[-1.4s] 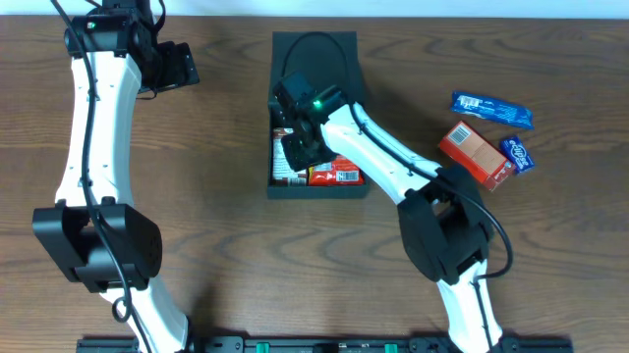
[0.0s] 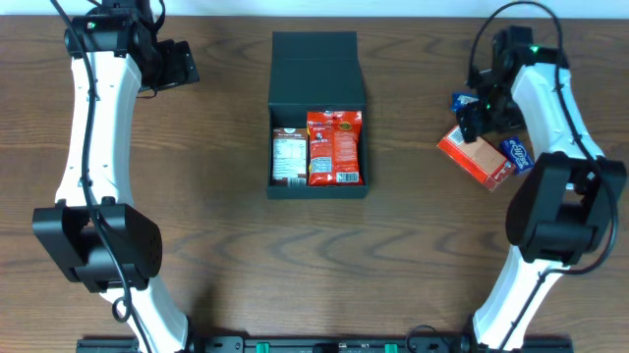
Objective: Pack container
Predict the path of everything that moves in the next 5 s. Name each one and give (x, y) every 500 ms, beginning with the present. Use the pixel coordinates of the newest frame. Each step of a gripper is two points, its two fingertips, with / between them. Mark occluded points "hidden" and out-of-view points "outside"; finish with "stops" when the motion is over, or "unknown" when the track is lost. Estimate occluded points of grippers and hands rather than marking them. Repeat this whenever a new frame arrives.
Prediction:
orange carton: (477, 156) (465, 153) (453, 149) (441, 146) (366, 105) (310, 120) (291, 144) (291, 150) stops
robot's right gripper: (466, 140)/(505, 131) (451, 158)/(488, 143) (452, 151)/(481, 138) (420, 138)/(446, 130) (353, 71)/(378, 63) (282, 114)/(308, 112) (282, 136)/(305, 138) (292, 136)/(300, 136) (286, 149)/(286, 149) (294, 147)/(294, 147) (307, 145)/(307, 145)

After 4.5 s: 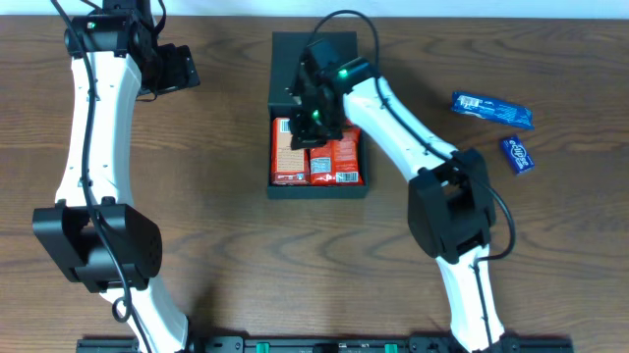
long blue snack bar: (492, 109) (492, 109) (492, 109) (492, 109) (492, 109) (492, 109) (492, 108) (492, 108) (491, 108) (489, 109) (476, 91)
robot's left gripper: (143, 88)/(190, 76) (143, 89)/(190, 76) (143, 89)/(190, 77) (143, 88)/(190, 76) (144, 94)/(190, 81) (145, 104)/(190, 86) (147, 106)/(190, 85) (148, 103)/(191, 81) stops
robot's right gripper: (294, 147)/(294, 147) (307, 145)/(307, 145) (404, 74)/(440, 74) (467, 58)/(516, 44) (474, 77)/(509, 53) (476, 106)/(505, 85) (483, 110)/(510, 91) (478, 112)/(502, 95) (478, 110)/(496, 97) (475, 107)/(489, 99) (462, 102)/(474, 95)

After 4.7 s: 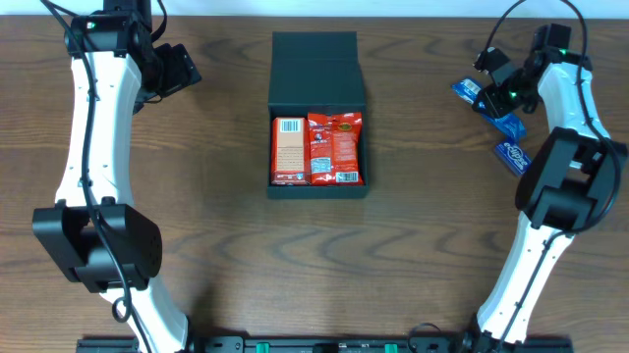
dark green box with hinged lid: (317, 116) (317, 116) (317, 116) (317, 116) (317, 116) (317, 116) (332, 120) stops
red snack bag: (335, 149) (335, 149) (335, 149) (335, 149) (335, 149) (335, 149) (349, 153) stops
orange carton: (290, 151) (290, 151) (290, 151) (290, 151) (290, 151) (290, 151) (307, 154) stops
long blue snack bar: (488, 109) (467, 79) (420, 59) (374, 90) (329, 121) (339, 145) (365, 149) (368, 149) stops
robot's right gripper: (475, 106)/(487, 99) (453, 81)/(466, 74) (402, 55)/(415, 49) (308, 90)/(322, 85) (317, 114)/(334, 114) (331, 133)/(348, 135) (332, 143)/(378, 148) (335, 100)/(383, 105) (363, 110)/(363, 110) (367, 98)/(367, 98) (366, 100)/(366, 100)

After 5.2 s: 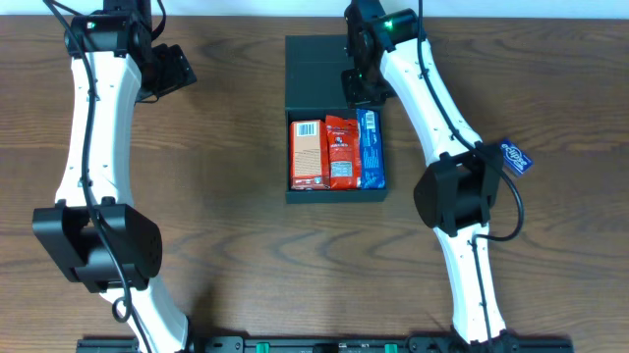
robot's right gripper: (364, 104)/(364, 104) (361, 111)/(361, 111) (360, 112)/(360, 112) (366, 84)/(367, 84) (481, 90)/(529, 82) (481, 141)/(519, 133) (488, 132)/(529, 154) (493, 143)/(529, 171) (491, 150)/(526, 177) (492, 139)/(527, 166) (491, 139)/(522, 164)

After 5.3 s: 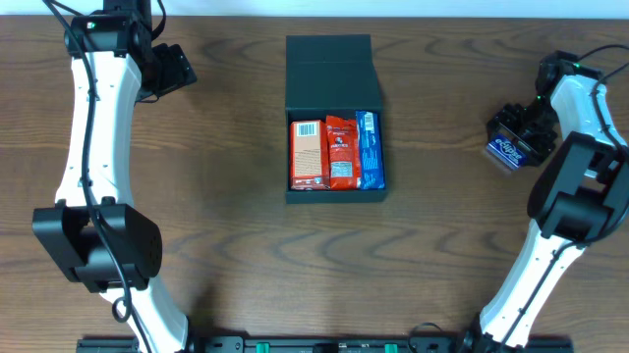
blue Eclipse gum pack: (505, 152) (493, 147) (440, 132) (386, 117) (355, 129) (341, 154) stops
robot's left gripper: (139, 97)/(184, 77) (139, 97)/(184, 77) (139, 97)/(184, 77) (140, 101)/(184, 81) (139, 99)/(185, 83) (139, 100)/(185, 86) (139, 105)/(186, 92) (179, 64)/(180, 63) (262, 87)/(263, 87) (274, 88)/(275, 88) (274, 87)/(275, 87)
robot's right gripper: (491, 139)/(521, 163) (492, 139)/(518, 161) (492, 115)/(519, 136) (390, 86)/(421, 97) (327, 144)/(351, 124) (334, 165)/(343, 135) (345, 163)/(351, 124) (380, 79)/(380, 79) (394, 103)/(394, 103) (380, 106)/(380, 106) (369, 94)/(369, 94)

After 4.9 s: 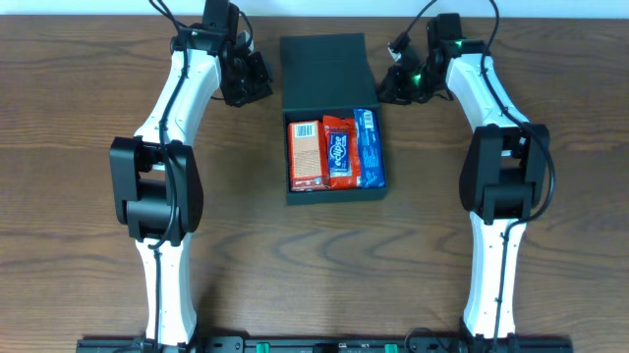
dark green box with hinged lid: (331, 120) (319, 122) (319, 122) (322, 116) (322, 109) (322, 105) (328, 99) (331, 99) (333, 106) (332, 132) (329, 157)
blue Eclipse gum pack: (339, 154) (333, 155) (333, 155) (330, 150) (328, 151) (327, 151) (331, 155) (333, 156) (334, 156) (334, 156) hidden
robot's left gripper: (274, 87)/(275, 87) (258, 99)/(258, 99) (266, 110)/(267, 110) (276, 85)/(277, 85) (280, 76)/(280, 75) (280, 72)/(280, 72) (289, 71)/(289, 71) (293, 71)/(293, 70) (286, 53)/(286, 53) (278, 77)/(278, 77) (269, 79)/(270, 79)
robot's right gripper: (372, 96)/(372, 96) (362, 91)/(362, 91) (362, 91)/(362, 91) (368, 93)/(368, 93) (369, 91)/(369, 91) (369, 93)/(369, 93) (365, 84)/(365, 84) (361, 76)/(361, 76) (366, 69)/(366, 69) (369, 94)/(369, 94) (397, 85)/(397, 85)

